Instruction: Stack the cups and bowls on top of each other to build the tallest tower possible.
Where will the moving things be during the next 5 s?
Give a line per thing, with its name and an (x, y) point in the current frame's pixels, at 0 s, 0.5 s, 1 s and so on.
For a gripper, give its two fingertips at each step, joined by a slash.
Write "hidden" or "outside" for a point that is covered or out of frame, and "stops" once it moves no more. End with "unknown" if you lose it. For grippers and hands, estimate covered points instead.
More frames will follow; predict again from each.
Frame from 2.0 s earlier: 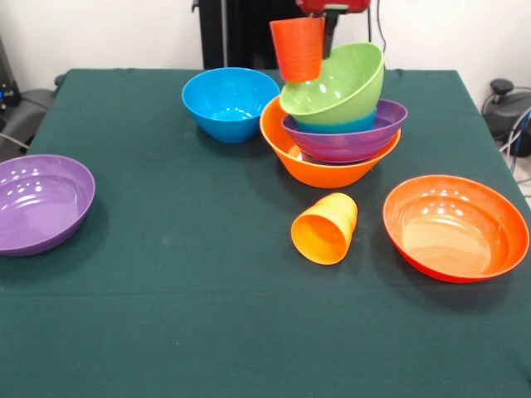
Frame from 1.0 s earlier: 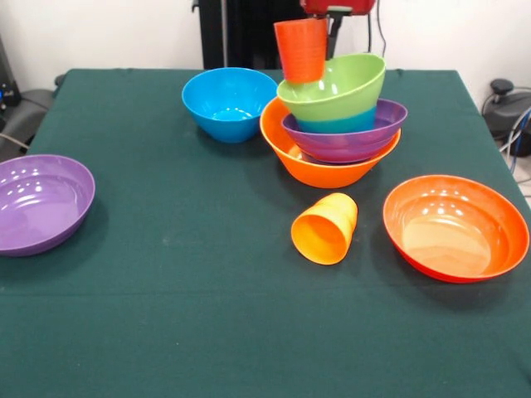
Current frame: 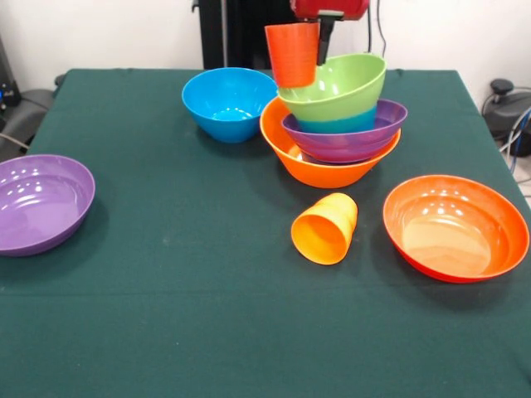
orange-red cup: (293, 55) (296, 47) (303, 44) (319, 51) (343, 58) (353, 56) (342, 52) (329, 54) (319, 83) stops
gripper: (318, 64)/(318, 64) (320, 59)/(320, 59) (328, 56)/(328, 56) (342, 62)/(342, 62) (367, 69)/(367, 69) (378, 66)/(378, 66) (366, 62)/(366, 62) (354, 59)/(353, 59) (361, 59)/(333, 57) (359, 59)/(332, 56) (358, 55)/(330, 52)

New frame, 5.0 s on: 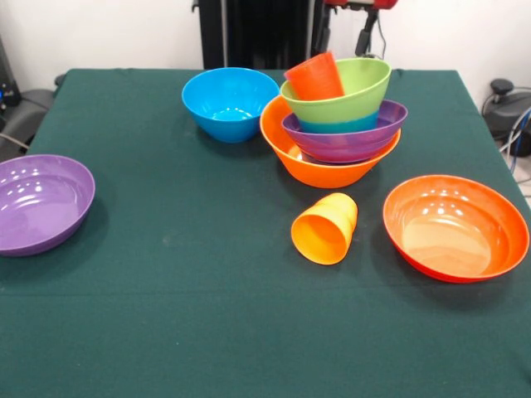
gripper: (358, 55)/(330, 52) (365, 31)/(335, 28) (365, 12)/(333, 9) (326, 25)/(294, 20) (311, 27)/(280, 22) (295, 29)/(265, 25) (265, 30)/(235, 26) (250, 30)/(221, 26) (252, 33)/(223, 30) (257, 38)/(228, 36) (239, 44)/(211, 42)

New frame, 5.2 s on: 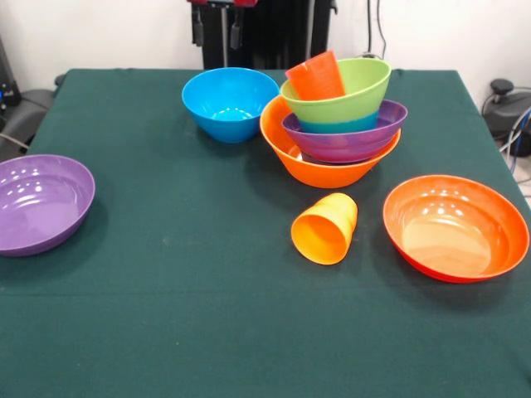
gripper: (234, 48)/(207, 46) (236, 54)/(208, 53) (236, 58)/(210, 58) (228, 65)/(203, 65) (225, 70)/(200, 71) (227, 74)/(203, 76) (222, 81)/(197, 82) (217, 82)/(192, 83) (211, 81)/(186, 82) (201, 82)/(176, 82) (194, 92)/(170, 93)

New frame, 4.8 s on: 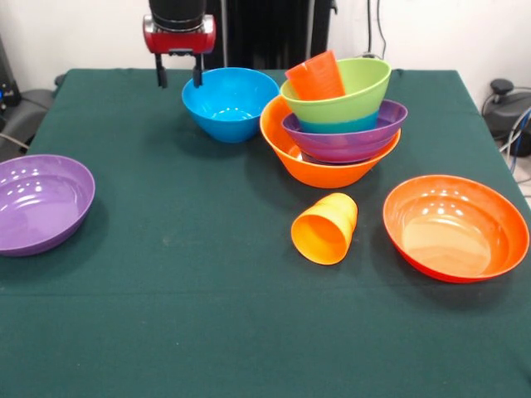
blue bowl: (231, 104) (228, 104) (221, 107) (226, 101) (230, 97) (231, 97) (226, 101) (207, 83) (196, 42) (200, 8) hidden
gripper: (197, 87)/(172, 87) (194, 95)/(169, 96) (199, 97)/(175, 98) (200, 102)/(183, 103) (196, 104)/(190, 104) (196, 104)/(190, 104) (188, 97)/(187, 97) (168, 70)/(168, 70) (153, 27)/(153, 27) outside outside

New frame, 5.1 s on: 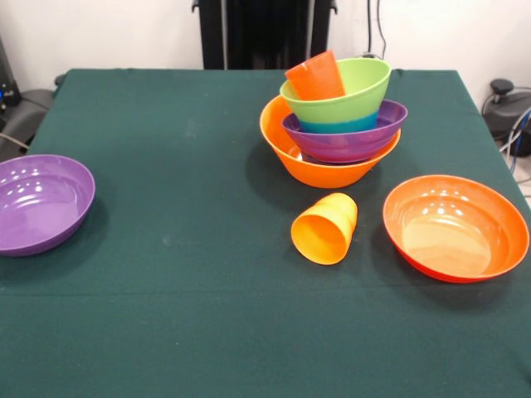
blue bowl: hidden hidden hidden hidden hidden (330, 3) (330, 8) (325, 16) (324, 22) (322, 25) (318, 26)
gripper: outside outside outside outside outside outside outside (277, 1)/(277, 1) (281, 17)/(281, 17) (278, 22)/(278, 22) (275, 23)/(275, 23)

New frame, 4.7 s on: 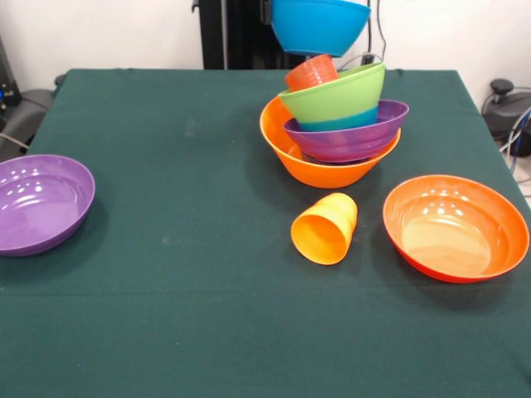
blue bowl: (319, 26) (317, 27) (308, 13) (300, 2) (298, 1) (297, 2) (314, 13) (323, 26) (317, 32) (311, 37) (305, 41)
gripper: (277, 23)/(277, 23) (273, 21)/(273, 21) outside outside outside outside outside (276, 9)/(276, 9) (270, 31)/(270, 31) (263, 38)/(263, 38) (261, 39)/(261, 39)

